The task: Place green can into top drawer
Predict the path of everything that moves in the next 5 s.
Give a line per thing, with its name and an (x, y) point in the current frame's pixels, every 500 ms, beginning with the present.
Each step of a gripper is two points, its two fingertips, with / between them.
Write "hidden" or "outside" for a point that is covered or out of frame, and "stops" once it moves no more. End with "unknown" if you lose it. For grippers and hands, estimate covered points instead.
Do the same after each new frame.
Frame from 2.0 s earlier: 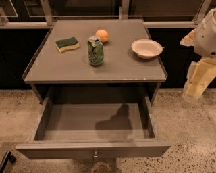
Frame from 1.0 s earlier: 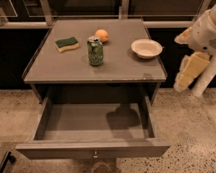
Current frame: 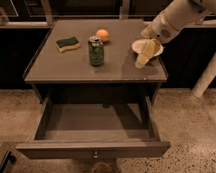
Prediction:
green can: (96, 51) (96, 51) (96, 51) (96, 51) (96, 51) (95, 51) (96, 51) (95, 51) (96, 49) (95, 49) (99, 48)
robot gripper: (138, 66)/(142, 34) (129, 66)/(131, 36) (125, 67)/(128, 39) (113, 67)/(118, 39) (104, 66)/(110, 40) (98, 65)/(104, 41) (97, 65)/(102, 42) (93, 65)/(98, 44) (92, 61)/(95, 49) (92, 61)/(95, 50) (97, 60)/(99, 49)

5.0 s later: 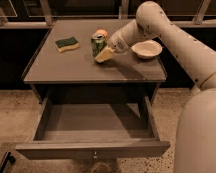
green can: (99, 48) (109, 49) (113, 58) (112, 61) (115, 71) (121, 84) (126, 94) (127, 101) (129, 106) (129, 109) (130, 111)
robot gripper: (97, 60)/(99, 49) (105, 62)/(108, 49) (108, 72)/(112, 58) (107, 75)/(110, 61) (109, 84)/(113, 71) (114, 97)/(118, 85) (118, 106)/(123, 94) (119, 112)/(124, 101) (121, 117)/(126, 106) (121, 120)/(126, 109) (122, 122)/(127, 111)

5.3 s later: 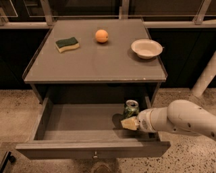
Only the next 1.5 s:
green can: (130, 113) (129, 114) (120, 113) (111, 113)
robot gripper: (122, 124)/(127, 113) (121, 125)/(126, 112) (117, 128)/(125, 113) (114, 131)/(124, 114)

